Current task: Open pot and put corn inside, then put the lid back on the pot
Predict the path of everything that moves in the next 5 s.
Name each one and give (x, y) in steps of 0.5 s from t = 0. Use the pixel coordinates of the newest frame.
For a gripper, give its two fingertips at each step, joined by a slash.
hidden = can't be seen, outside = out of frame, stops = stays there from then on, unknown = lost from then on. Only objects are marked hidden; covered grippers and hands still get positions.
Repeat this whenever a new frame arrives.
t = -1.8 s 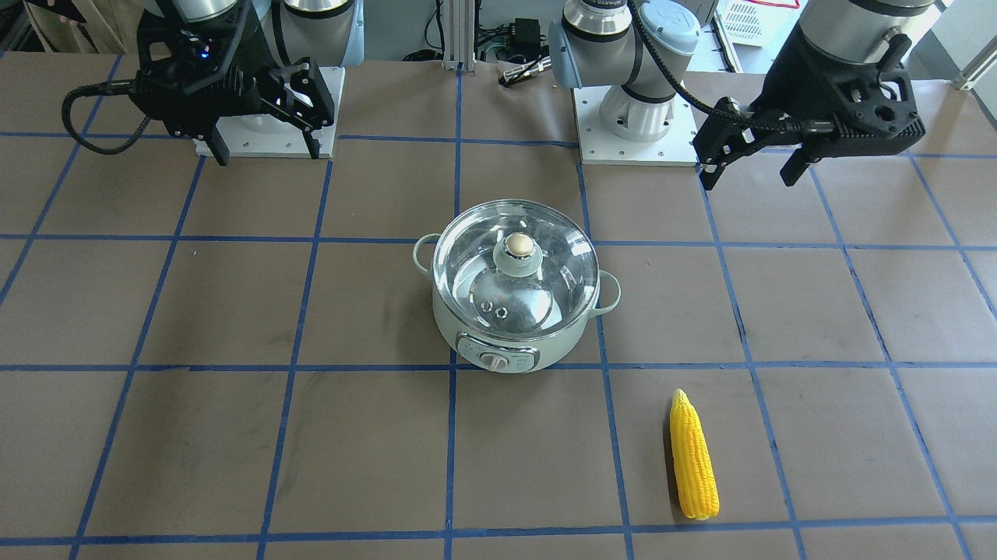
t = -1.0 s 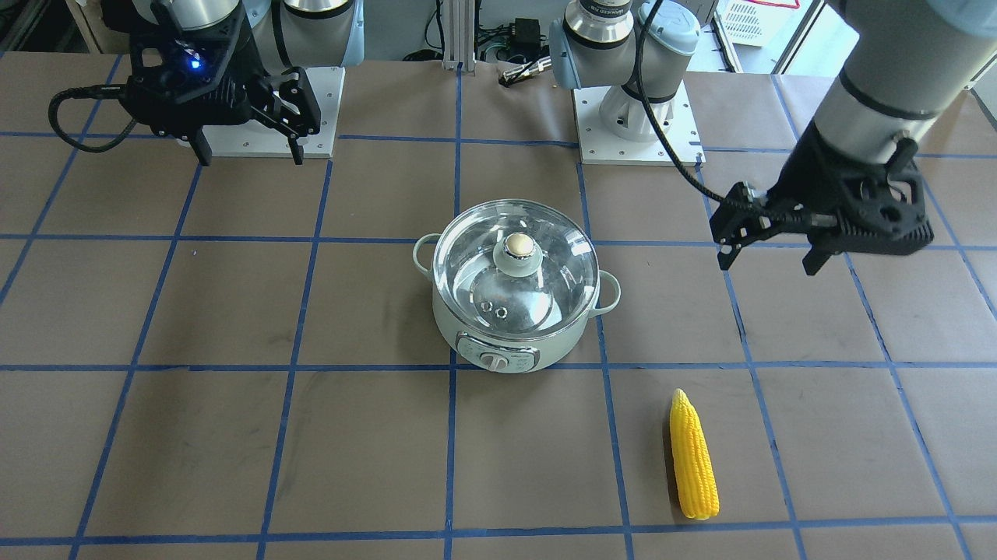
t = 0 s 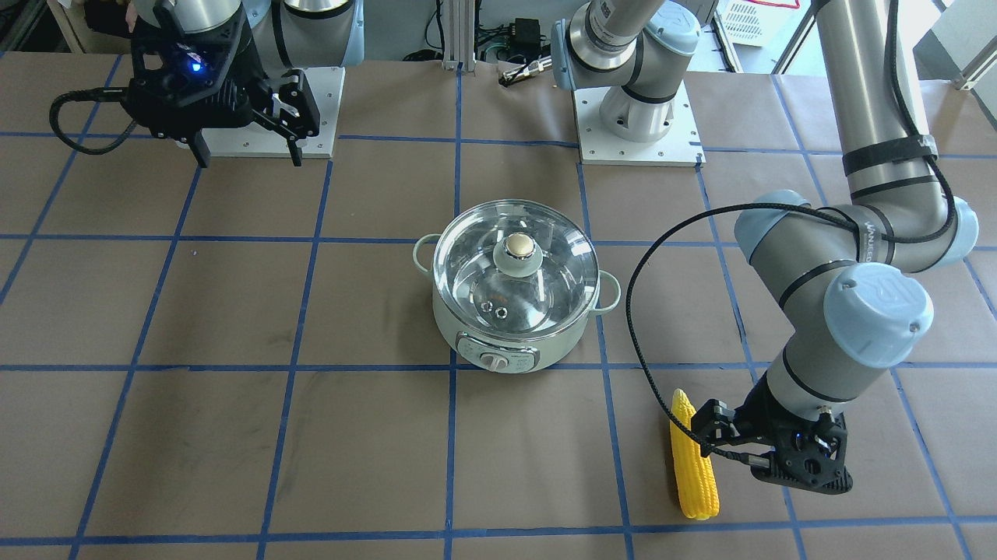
yellow corn cob: (693, 456) (693, 456) (693, 456) (693, 456) (693, 456) (699, 449) (722, 407) (754, 333) (758, 282) (755, 260) (754, 255)
robot's left gripper: (773, 471)/(704, 458) (754, 479)/(689, 467) (739, 483)/(676, 473) (720, 487)/(661, 476) (712, 490)/(655, 480) (701, 488)/(672, 484) (726, 452)/(696, 447) (761, 367)/(734, 365) (760, 310)/(733, 308) (757, 283)/(729, 280) (755, 272)/(728, 269)
robot's right gripper: (295, 163)/(208, 162) (294, 173)/(208, 173) (295, 183)/(210, 183) (296, 184)/(210, 184) (299, 196)/(215, 196) (296, 220)/(211, 215) (268, 246)/(179, 239) (261, 261)/(172, 253) (245, 289)/(155, 279) (312, 271)/(224, 268) (483, 253)/(408, 251)

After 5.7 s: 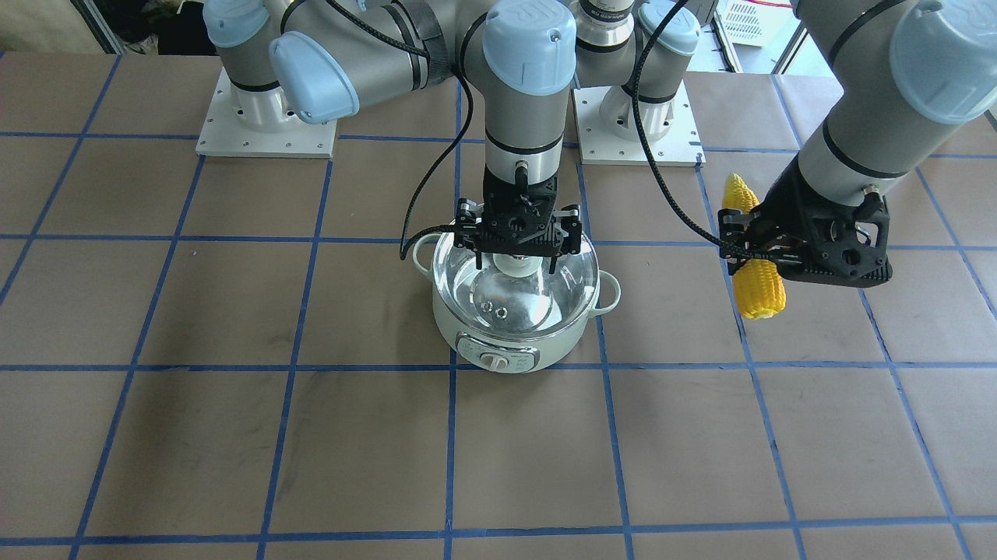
yellow corn cob: (752, 247) (752, 249) (751, 252) (751, 254) (748, 255) (738, 253) (729, 252) (700, 250) (614, 249) (543, 250) (519, 256)
glass pot lid with knob: (516, 266) (516, 266) (516, 266) (516, 266) (513, 265) (494, 260) (474, 254) (434, 250) (330, 247) (257, 246) (253, 244)
robot's left gripper: (753, 277)/(726, 274) (753, 282)/(726, 279) (753, 283)/(725, 280) (752, 284)/(725, 281) (750, 284)/(724, 281) (751, 285)/(724, 282) (747, 284)/(720, 281) (686, 275)/(659, 272) (602, 267)/(576, 263) (548, 278)/(524, 274) (518, 281)/(496, 276)
robot's right gripper: (546, 272)/(478, 267) (550, 276)/(489, 272) (544, 267)/(491, 263) (538, 260)/(491, 256) (536, 259)/(500, 256) (536, 259)/(503, 256) (523, 252)/(487, 249) (451, 229)/(412, 224) (341, 225)/(299, 221) (267, 221)/(223, 218) (264, 224)/(221, 221)

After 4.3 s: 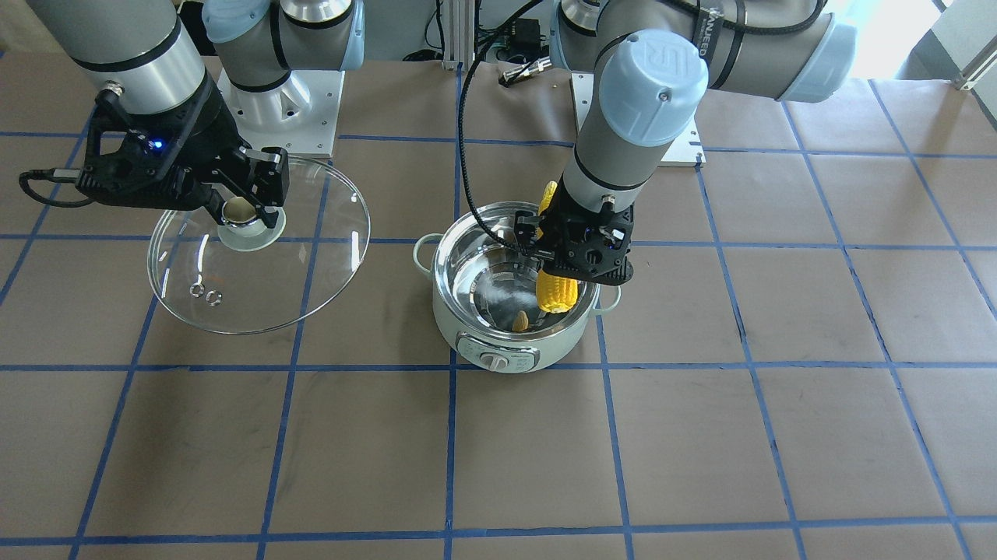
yellow corn cob: (555, 249) (519, 254) (520, 261) (521, 268) (522, 275) (523, 283) stops
glass pot lid with knob: (259, 246) (254, 246) (251, 240) (248, 234) (247, 227) (250, 218) (262, 211) (324, 208) (418, 218) (457, 234) (496, 251)
robot's left gripper: (564, 275)/(539, 271) (523, 279)/(500, 274) (516, 285)/(494, 280) (520, 288)/(492, 281) (565, 285)/(505, 273) (629, 285)/(558, 277) (741, 271)/(663, 267) (794, 239)/(713, 241) (811, 236)/(725, 237) (788, 229)/(706, 228) (756, 235)/(678, 228)
robot's right gripper: (275, 223)/(232, 220) (263, 222)/(220, 219) (263, 222)/(220, 219) (260, 220)/(217, 216) (257, 203)/(213, 200) (256, 191)/(213, 187) (270, 186)/(226, 182) (350, 187)/(308, 181) (447, 196)/(408, 190) (503, 221)/(467, 214) (522, 235)/(488, 229)

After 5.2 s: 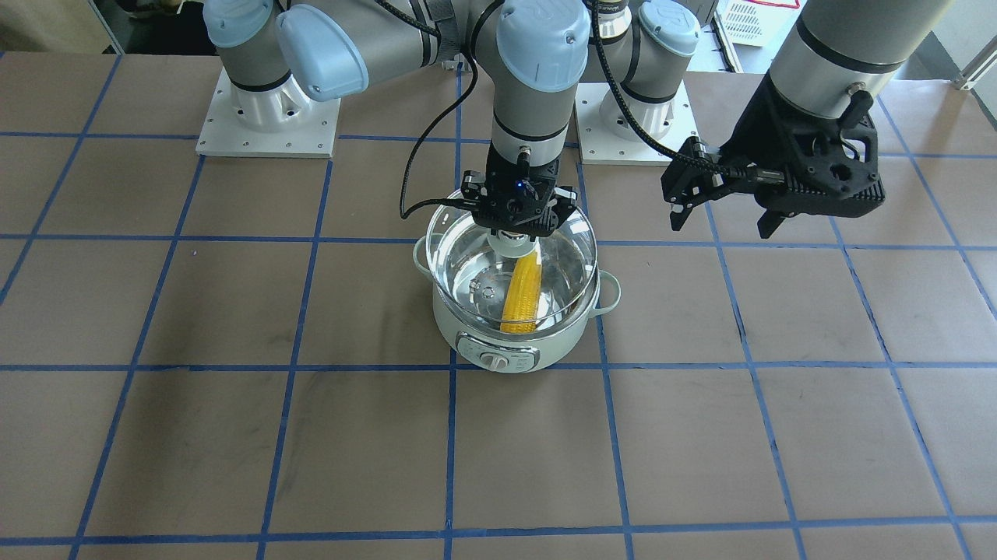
robot's left gripper: (754, 234)/(676, 226) (751, 235)/(673, 226) (750, 235)/(672, 226) (750, 235)/(673, 226) (749, 237)/(672, 227) (755, 228)/(677, 219) (764, 202)/(684, 194) (764, 178)/(685, 170) (761, 175)/(683, 166) (764, 179)/(685, 171) (771, 171)/(690, 164)
robot's right gripper: (529, 239)/(495, 233) (534, 248)/(500, 241) (535, 251)/(502, 245) (538, 256)/(504, 250) (538, 258)/(504, 252) (537, 260)/(504, 255) (536, 260)/(503, 255) (536, 259)/(504, 253) (538, 257)/(505, 251) (541, 256)/(502, 250) (542, 252)/(479, 242)

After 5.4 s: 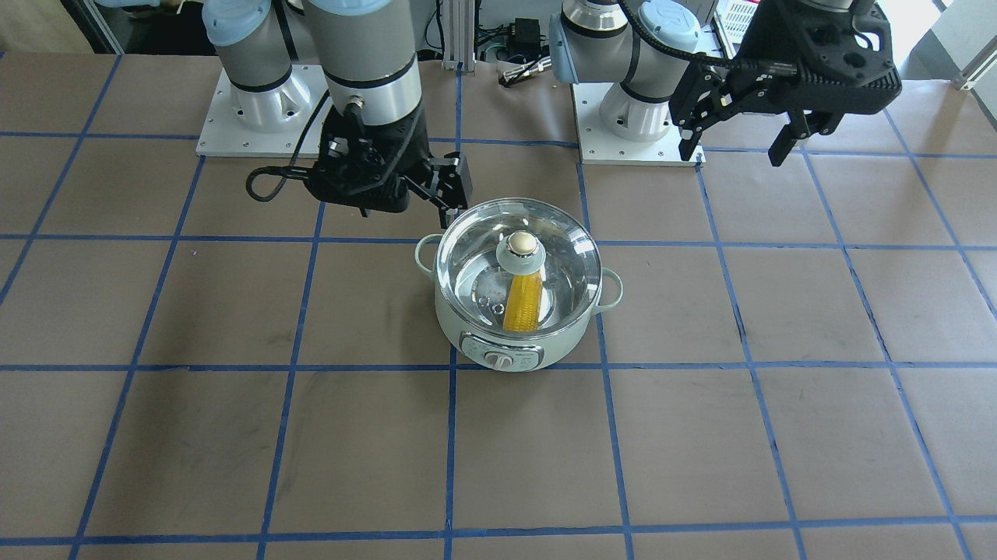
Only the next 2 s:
robot's left gripper: (765, 166)/(686, 159) (759, 181)/(681, 179) (759, 184)/(681, 181) (760, 169)/(682, 167) (777, 166)/(698, 168)
robot's right gripper: (463, 232)/(392, 219) (340, 210)/(260, 204) (282, 212)/(198, 211) stops

